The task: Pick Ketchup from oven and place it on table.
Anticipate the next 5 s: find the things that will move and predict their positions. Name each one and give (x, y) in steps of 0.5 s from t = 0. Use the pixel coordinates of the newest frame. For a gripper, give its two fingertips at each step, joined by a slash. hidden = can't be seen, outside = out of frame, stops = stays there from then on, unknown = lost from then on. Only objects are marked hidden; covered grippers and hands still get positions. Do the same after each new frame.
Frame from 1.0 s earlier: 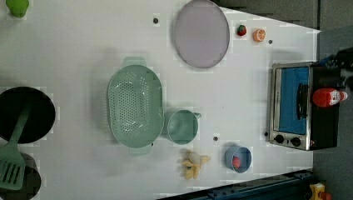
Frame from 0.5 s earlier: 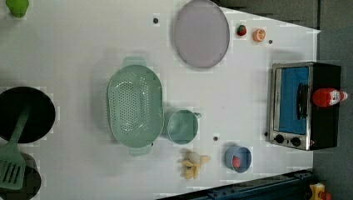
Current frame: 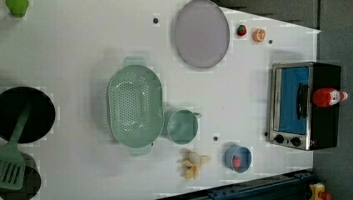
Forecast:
red ketchup bottle: (329, 97) (329, 97) (329, 97) (328, 98) (329, 99) (334, 99) (348, 92) (341, 65) (289, 72) (258, 86) (242, 99)
black robot gripper: outside outside (347, 88)/(348, 112) (337, 87)/(336, 112) (330, 87)/(330, 110) (332, 90)/(332, 109) outside (329, 57)/(347, 66) (275, 75)/(295, 81) (245, 89)/(262, 95) (231, 100)/(246, 107)

